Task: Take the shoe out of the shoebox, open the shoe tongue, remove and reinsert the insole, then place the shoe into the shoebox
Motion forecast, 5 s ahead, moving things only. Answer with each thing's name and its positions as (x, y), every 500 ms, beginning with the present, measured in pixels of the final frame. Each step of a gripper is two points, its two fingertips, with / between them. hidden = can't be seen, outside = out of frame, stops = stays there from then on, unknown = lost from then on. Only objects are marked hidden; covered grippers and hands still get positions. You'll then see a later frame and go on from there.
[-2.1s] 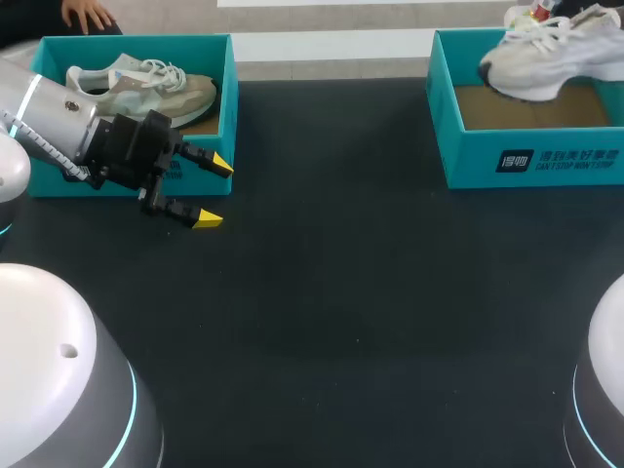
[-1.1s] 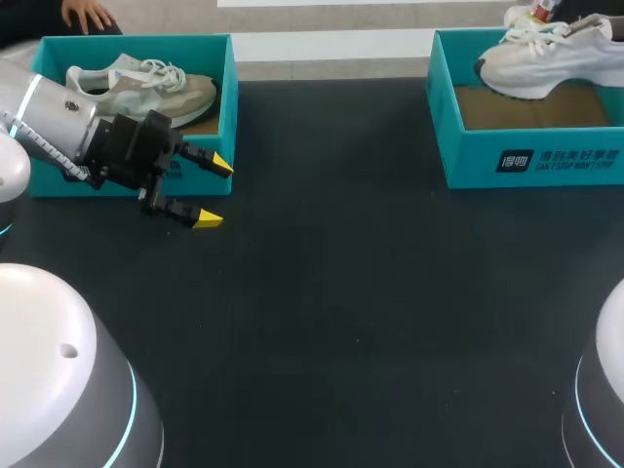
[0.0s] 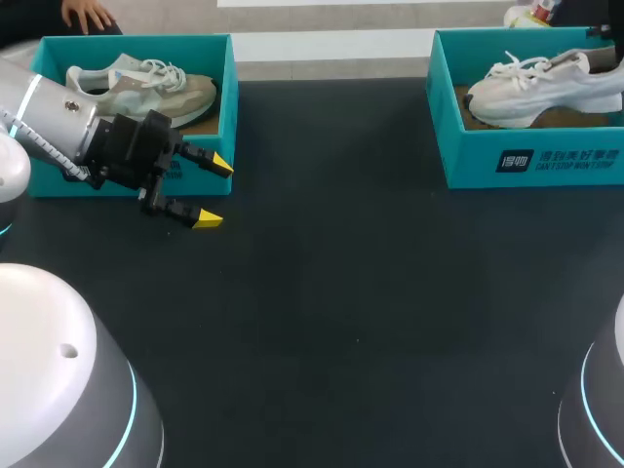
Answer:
white and beige sneaker: (550, 90) (550, 103) (551, 123) (552, 130) stops
robot's left gripper: (229, 180)/(220, 223) (229, 180)/(220, 223) (229, 180)/(220, 223) (229, 180)/(220, 223) (229, 180)/(220, 223) (229, 180)/(220, 223) (229, 180)/(220, 223) (227, 156)/(214, 202) (195, 122)/(166, 169) (202, 128)/(158, 162) (170, 104)/(123, 131)
robot's right gripper: outside outside outside outside outside (615, 112)/outside (601, 92)/outside stops

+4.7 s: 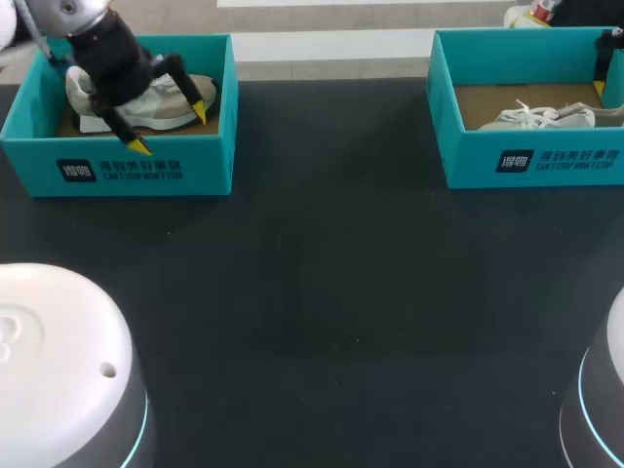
robot's left gripper: (201, 125)/(154, 156) (152, 105)/(104, 124) (120, 78)/(73, 87) (121, 75)/(74, 84) (105, 66)/(56, 67) (84, 62)/(37, 59) (97, 71)/(58, 72) (82, 75)/(61, 75) (79, 82)/(57, 81) (84, 90)/(63, 90) (74, 90)/(68, 89)

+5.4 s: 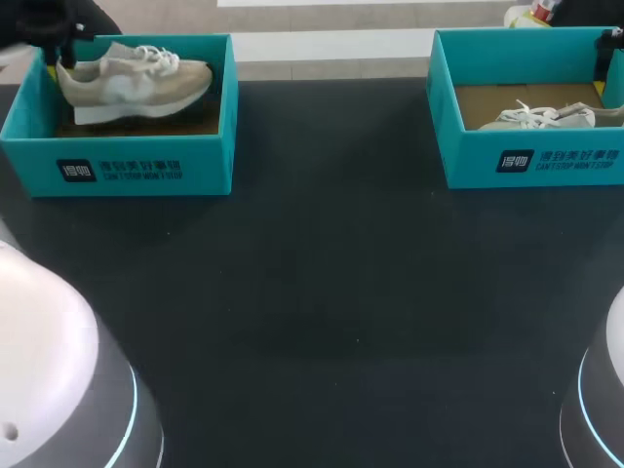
white and beige sneaker: (133, 84) (116, 25) (101, 10) (106, 20) (126, 38) (165, 74) (194, 101) (209, 115) (260, 160) (322, 204) (353, 241)
robot's left gripper: (66, 82)/(60, 81) (41, 23)/(35, 22) (19, 3)/(12, 1) (16, 7)/(9, 6) (31, 24)/(23, 23) (73, 54)/(66, 52) (98, 81)/(90, 79) (97, 91)/(89, 89) (154, 147)/(146, 145) (220, 189)/(212, 188) (254, 227)/(246, 225)

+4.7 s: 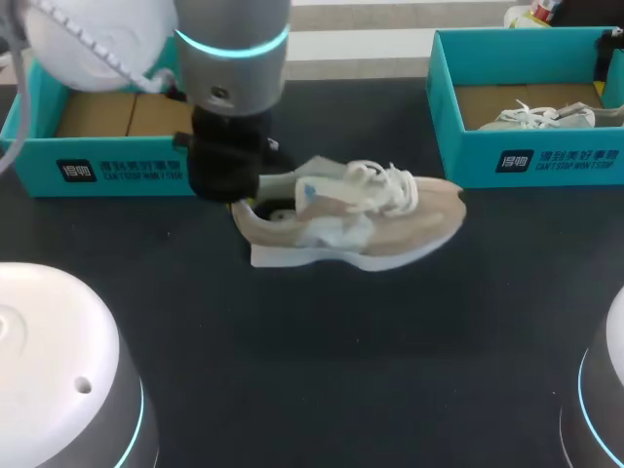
white and beige sneaker: (345, 216) (358, 257) (348, 287) (341, 302) stops
robot's left gripper: (239, 205)/(231, 204) (259, 241)/(251, 239) (258, 270)/(251, 268) (255, 288)/(249, 287) (270, 292)/(244, 286) (263, 269)/(205, 269) (223, 247)/(167, 268) (182, 253)/(132, 286) (143, 253)/(108, 298) (118, 269)/(104, 316) (109, 272)/(107, 320)

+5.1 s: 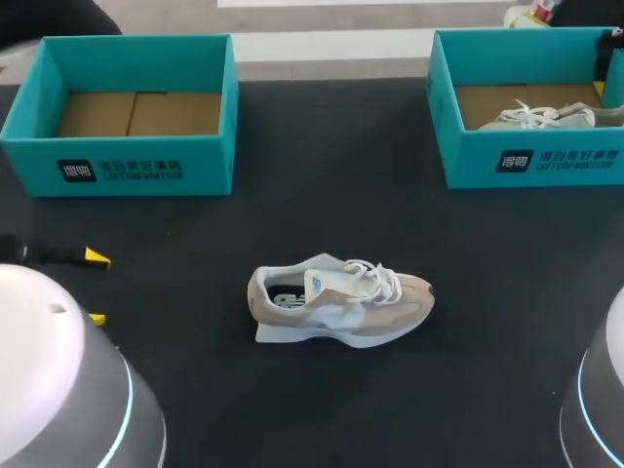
robot's left gripper: (109, 271)/(105, 319) (111, 266)/(105, 314) (136, 269)/(134, 317) (187, 277)/(184, 325) (202, 280)/(201, 328) (211, 283)/(211, 331) (237, 281)/(239, 328) (256, 283)/(259, 330) (269, 287)/(271, 333) (280, 291)/(282, 335) (281, 292)/(282, 334)

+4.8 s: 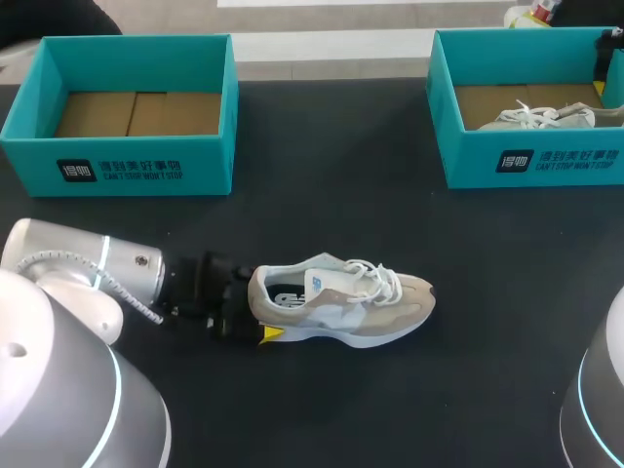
robot's right gripper: (602, 96)/outside (602, 96)/outside (548, 101)/(602, 105) (459, 137)/(513, 139) (448, 142)/(502, 143) (439, 150)/(494, 148) (370, 215)/(429, 215) (329, 235)/(389, 236) (321, 247)/(381, 246) (301, 271)/(357, 268) (288, 279)/(343, 273)

